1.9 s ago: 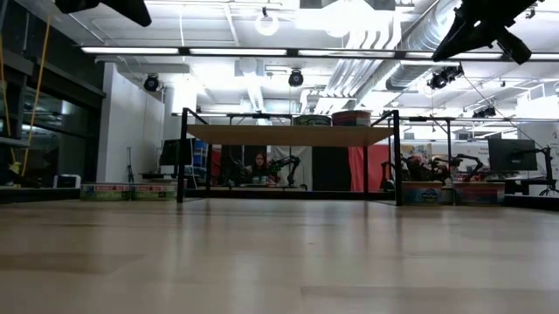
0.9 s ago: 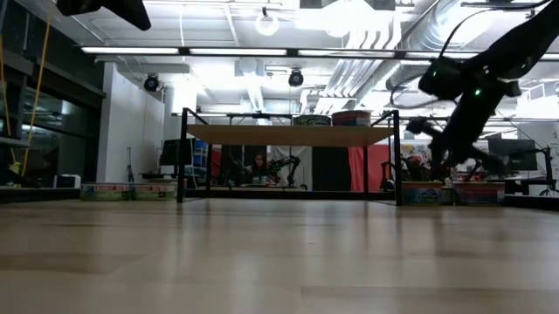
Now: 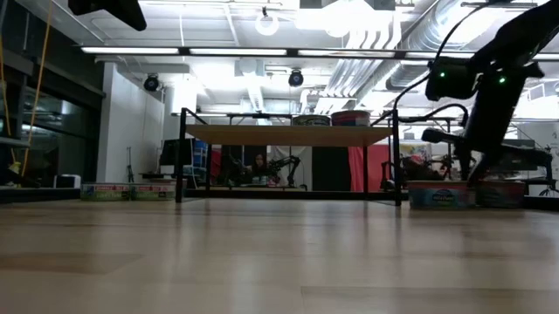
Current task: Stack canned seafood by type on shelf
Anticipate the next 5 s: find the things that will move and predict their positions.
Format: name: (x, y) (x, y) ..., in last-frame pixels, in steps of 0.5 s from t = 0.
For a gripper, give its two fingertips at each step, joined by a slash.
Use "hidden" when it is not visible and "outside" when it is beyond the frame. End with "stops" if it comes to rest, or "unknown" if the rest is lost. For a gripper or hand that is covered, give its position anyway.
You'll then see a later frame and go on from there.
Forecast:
green albacore tuna can: (451, 196) (470, 198) (497, 204) (452, 208) (307, 207) (296, 207) (294, 207) (290, 202) (279, 190) (268, 179) (287, 195)
blue and pink Wild Planet can: (438, 194) (432, 196) (417, 196) stops
robot's left gripper: (144, 30)/(144, 30) (144, 30)/(144, 30) (144, 25)/(144, 25) outside outside (268, 16)/(268, 16) (266, 152)/(266, 152) (256, 174)/(256, 174) (257, 193)/(257, 193) (242, 209)/(242, 209) (234, 205)/(234, 205)
robot's right gripper: (475, 195)/(475, 195) (497, 199)/(497, 199) (552, 204)/(552, 204) (477, 213)/(477, 213) (301, 133)/(301, 133) (407, 94)/(407, 94) (387, 183)/(387, 183) (359, 216)/(359, 216) (345, 201)/(345, 201) (291, 118)/(291, 118) (266, 52)/(266, 52)

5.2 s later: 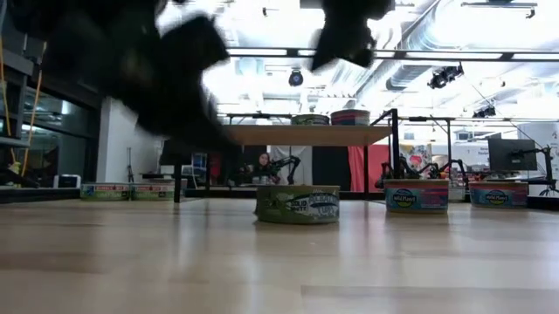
green albacore tuna can: (298, 204) (298, 204) (298, 204) (296, 200) (288, 186) (283, 175) (284, 175) (284, 175) (280, 175) (287, 173) (362, 113)
robot's left gripper: (251, 151)/(251, 151) (270, 165)/(270, 165) (254, 180)/(254, 180) (268, 187)/(268, 187) (249, 202)/(249, 202) (233, 207)/(233, 207) (178, 184)/(178, 184) (168, 145)/(168, 145) (152, 144)/(152, 144) (150, 88)/(150, 88) (145, 56)/(145, 56)
robot's right gripper: (318, 85)/(318, 85) (368, 199)/(368, 199) (351, 213)/(351, 213) (342, 208)/(342, 208) (307, 144)/(307, 144) (288, 80)/(288, 80) (278, 2)/(296, 33) (255, 74)/(298, 99) (249, 137)/(294, 143) (283, 144)/(301, 145) (399, 111)/(408, 110)

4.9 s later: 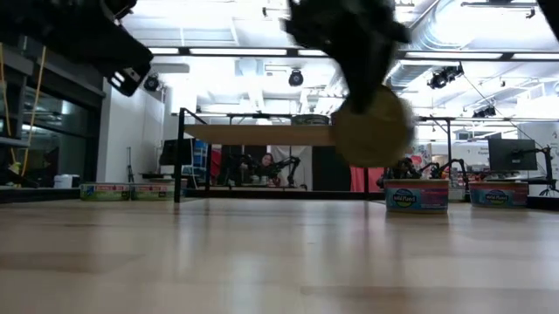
green albacore tuna can: (372, 126) (322, 64) (307, 68) (314, 91) (310, 98) (307, 102) (304, 104) (303, 104) (307, 104) (305, 103) (302, 103)
robot's left gripper: (149, 57)/(149, 57) (170, 43)/(170, 43) (219, 9)/(219, 9) outside outside outside outside outside stops
robot's right gripper: (372, 112)/(380, 111) (324, 53)/(332, 66) (316, 64)/(319, 74) (323, 85)/(326, 95) (317, 90)/(323, 101) (314, 94)/(321, 106) (310, 99)/(316, 109) (309, 100)/(315, 109) (314, 103)/(319, 112) (319, 97)/(325, 105) (309, 102)/(314, 110)

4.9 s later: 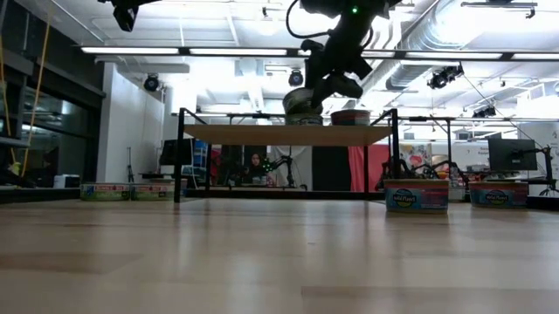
robot's left gripper: outside outside outside outside outside outside outside (261, 81)/(261, 81) (263, 119)/(263, 119) (273, 119)/(273, 119) (286, 127)/(286, 127)
robot's right gripper: (308, 102)/(314, 110) (304, 100)/(312, 108) (298, 96)/(305, 105) (300, 97)/(307, 106) (303, 100)/(316, 113) (294, 90)/(311, 107) (329, 54)/(349, 69) (385, 22)/(386, 22) (383, 4)/(383, 4) (378, 0)/(378, 0) outside

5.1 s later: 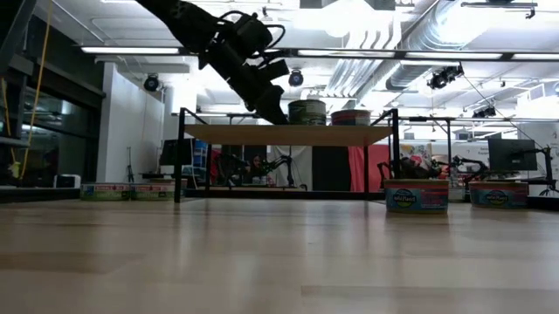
blue and pink Wild Planet can: (417, 196) (417, 196) (417, 196) (417, 196) (417, 196) (417, 196) (417, 196) (417, 196) (417, 196) (417, 196) (364, 197)
robot's left gripper: (288, 126)/(288, 126) (285, 124)/(285, 124) (292, 117)/(292, 117) (286, 111)/(286, 111) (254, 43)/(254, 43) outside outside outside (190, 14)/(190, 14) (216, 56)/(216, 56) (215, 79)/(215, 79)
robot's right gripper: outside outside outside outside outside (388, 35)/(388, 35) (468, 72)/(468, 72) (459, 159)/(459, 159) (414, 154)/(414, 154) (417, 177)/(417, 177) (364, 185)/(364, 185)

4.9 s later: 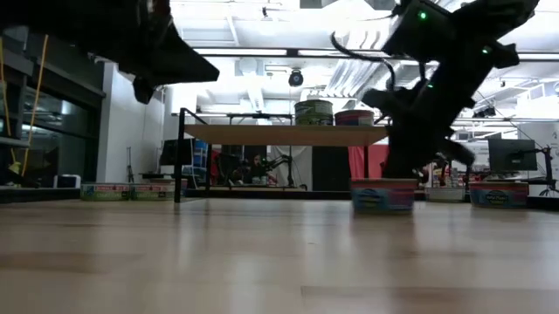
blue and pink Wild Planet can: (383, 196) (288, 199) (250, 200) (245, 195) (233, 183) (229, 176) (244, 176) (262, 175) (278, 173) (321, 154) (438, 116)
robot's left gripper: (218, 75)/(218, 75) (207, 106)/(207, 106) (207, 149)/(207, 149) (212, 180)/(212, 180) (195, 196)/(195, 196) (201, 167)/(201, 167) (243, 96)/(243, 96) (170, 51)/(170, 51) (162, 44)/(162, 44) (189, 45)/(189, 45) (194, 67)/(194, 67)
robot's right gripper: (381, 186)/(381, 186) (268, 152)/(268, 152) (325, 183)/(325, 183) (296, 190)/(296, 190) (249, 110)/(249, 110) (289, 71)/(289, 71) (293, 65)/(293, 65) (244, 91)/(263, 116) (266, 169)/(286, 179) (322, 138)/(324, 144) (417, 94)/(430, 108)

